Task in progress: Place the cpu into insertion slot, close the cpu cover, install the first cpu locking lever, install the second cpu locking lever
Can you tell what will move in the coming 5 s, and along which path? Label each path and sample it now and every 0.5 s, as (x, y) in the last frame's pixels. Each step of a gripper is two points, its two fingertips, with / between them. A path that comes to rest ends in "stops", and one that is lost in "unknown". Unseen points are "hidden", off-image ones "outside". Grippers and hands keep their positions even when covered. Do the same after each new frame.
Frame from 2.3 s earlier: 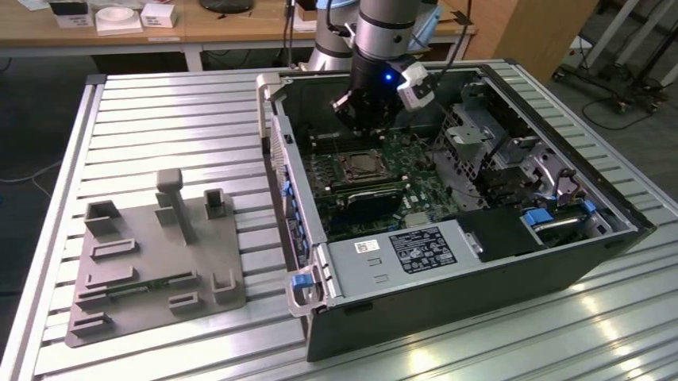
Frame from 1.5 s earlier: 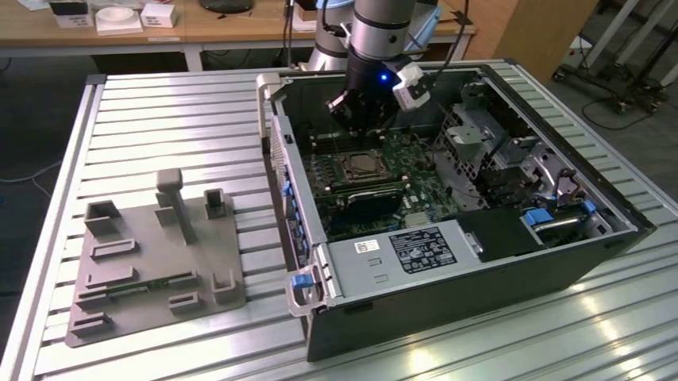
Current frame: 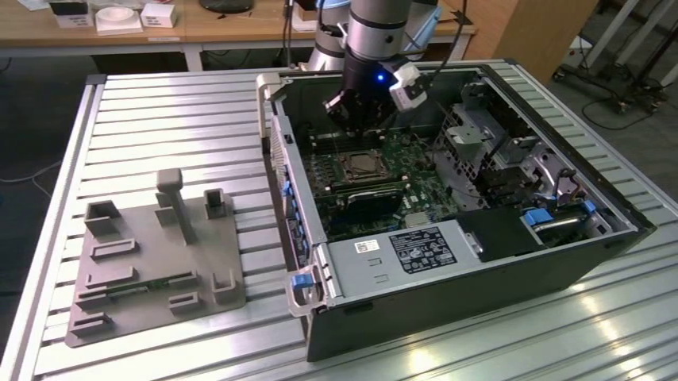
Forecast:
gripper: (355, 144)/(355, 144) (349, 145)/(349, 145) (344, 145)/(344, 145) (342, 146)/(342, 146) (339, 146)/(338, 146) (336, 146)/(336, 146) stops

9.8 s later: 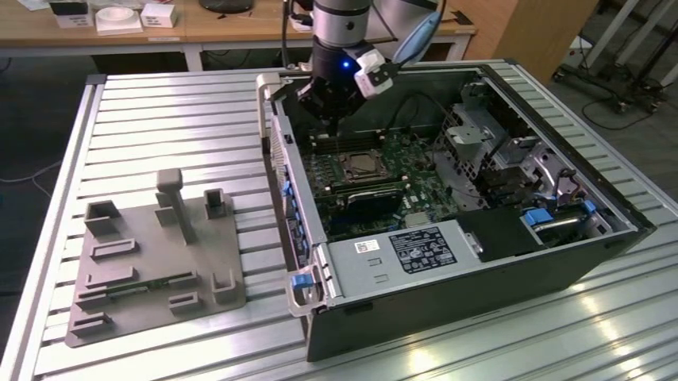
metal cpu locking lever: (335, 142) (338, 141) (340, 141) (342, 140) (344, 140) (346, 141) (349, 142) stops
gripper: (332, 132)/(331, 133) (334, 132)/(334, 132) (336, 132)/(336, 132) (339, 132)/(338, 132) (340, 132)/(340, 132) (342, 132)/(342, 132) (343, 132)/(343, 132) (344, 132)/(344, 132) (346, 133)/(346, 133) stops

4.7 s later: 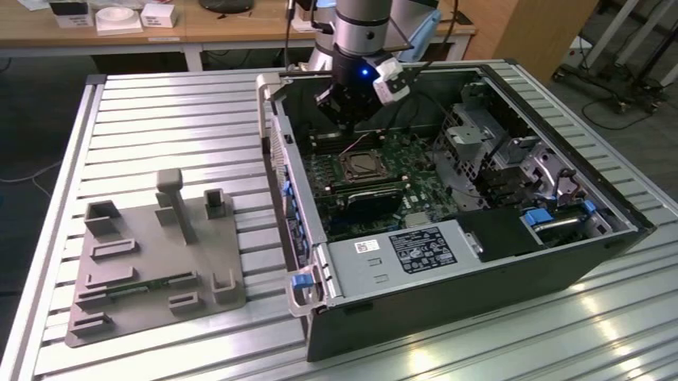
gripper: (347, 137)/(347, 137) (350, 138)/(349, 138) (352, 139)/(352, 139) (352, 140)/(352, 140) (352, 141)/(352, 141) (352, 141)/(352, 141) (354, 142)/(353, 142) (355, 143)/(355, 143) stops

